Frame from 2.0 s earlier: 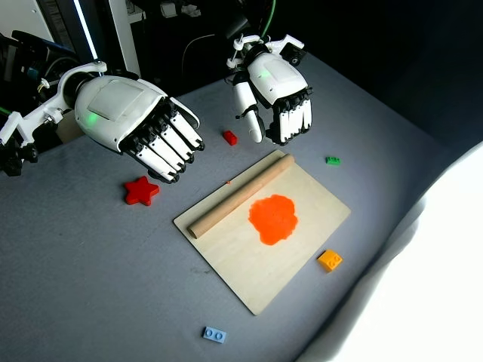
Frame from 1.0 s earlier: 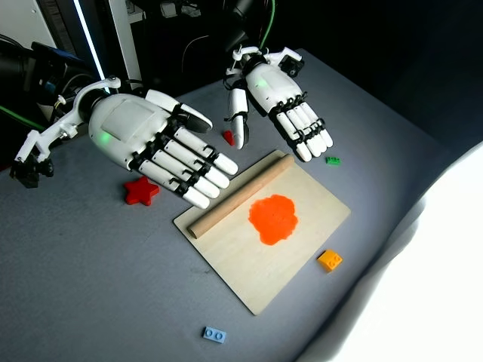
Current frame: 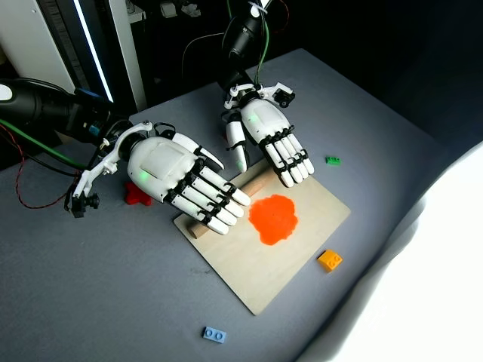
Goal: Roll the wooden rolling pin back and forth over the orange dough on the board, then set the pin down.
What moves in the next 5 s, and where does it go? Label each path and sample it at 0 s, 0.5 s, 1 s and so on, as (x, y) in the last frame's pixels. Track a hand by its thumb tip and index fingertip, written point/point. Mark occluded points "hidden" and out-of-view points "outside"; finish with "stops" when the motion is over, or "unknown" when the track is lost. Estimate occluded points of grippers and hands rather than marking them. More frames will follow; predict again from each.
wooden rolling pin: (242, 195) (242, 195) (242, 195) (242, 195) (244, 197) (247, 200) (251, 204) (254, 207) (258, 210) (261, 213) (264, 217)
left robot hand: (223, 168)/(249, 203) (228, 173)/(254, 206) (232, 183)/(260, 215) (233, 184)/(259, 217) (235, 189)/(261, 222) (237, 195)/(263, 229) (240, 201)/(265, 236) (242, 206)/(267, 242) (244, 212)/(267, 250) (247, 217)/(272, 256) (251, 220)/(276, 261)
right robot hand: (243, 171)/(290, 186) (246, 176)/(291, 191) (244, 179)/(290, 194) (244, 181)/(290, 196) (245, 183)/(291, 198) (248, 186)/(294, 201) (251, 190)/(298, 206) (255, 194)/(302, 210) (257, 198)/(304, 214) (260, 200)/(308, 217) (263, 205)/(311, 222)

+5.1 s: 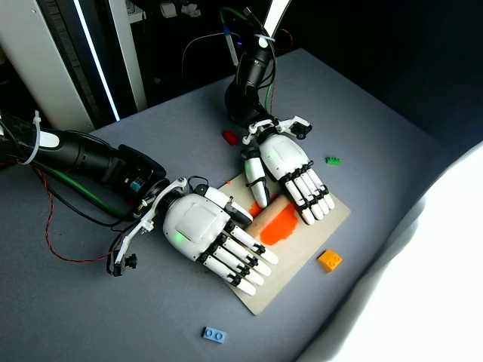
wooden rolling pin: (265, 218) (267, 220) (270, 223) (274, 227) (277, 231) (279, 234) (282, 238) (283, 241) (284, 243) stops
left robot hand: (251, 221)/(277, 262) (257, 217)/(283, 257) (262, 221)/(289, 262) (266, 226)/(293, 268) (269, 230)/(296, 273) (270, 233)/(298, 278) (272, 235)/(299, 279) (273, 235)/(300, 279) (275, 236)/(301, 279) (277, 236)/(301, 279) (275, 233)/(299, 275)
right robot hand: (263, 207)/(311, 223) (265, 209)/(314, 226) (267, 213)/(317, 230) (270, 216)/(320, 233) (272, 220)/(324, 238) (276, 224)/(327, 241) (279, 227)/(331, 245) (284, 229)/(335, 248) (285, 231)/(336, 250) stops

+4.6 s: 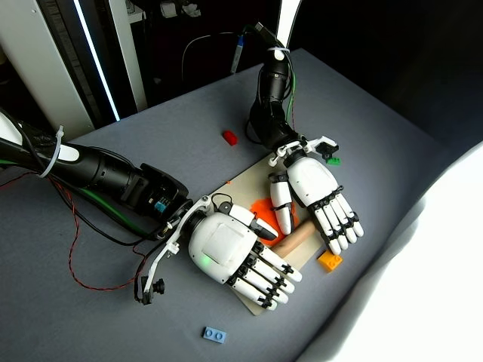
wooden rolling pin: (285, 245) (285, 245) (285, 244) (284, 243) (281, 240) (278, 235) (274, 230) (269, 225) (264, 220) (261, 217) (258, 213)
left robot hand: (277, 236)/(301, 279) (275, 232)/(299, 274) (272, 228)/(296, 269) (270, 225)/(293, 266) (265, 223)/(287, 263) (260, 219)/(284, 259) (256, 214)/(279, 253) (252, 210)/(274, 248) (248, 207)/(270, 245) (245, 205)/(266, 242) (243, 202)/(264, 239)
right robot hand: (287, 233)/(337, 253) (288, 231)/(336, 251) (290, 228)/(335, 249) (288, 225)/(333, 246) (284, 218)/(327, 240) (283, 212)/(325, 233) (280, 206)/(323, 227) (276, 200)/(318, 221) (270, 194)/(311, 217) (266, 189)/(306, 213) (262, 185)/(302, 208)

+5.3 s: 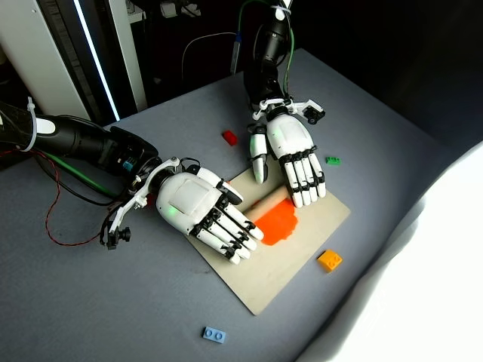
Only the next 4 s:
wooden rolling pin: (257, 211) (250, 201) stops
left robot hand: (242, 200)/(263, 238) (242, 199)/(262, 235) (241, 198)/(261, 234) (240, 198)/(260, 235) (240, 202)/(259, 240) (244, 201)/(265, 240) (250, 198)/(272, 239) (248, 212)/(268, 257) (246, 231)/(255, 271)
right robot hand: (260, 183)/(299, 207) (257, 177)/(294, 201) (256, 177)/(293, 200) (254, 177)/(292, 200) (255, 178)/(293, 202) (259, 178)/(299, 205) (264, 179)/(305, 208) (268, 167)/(304, 202) (268, 158)/(295, 177)

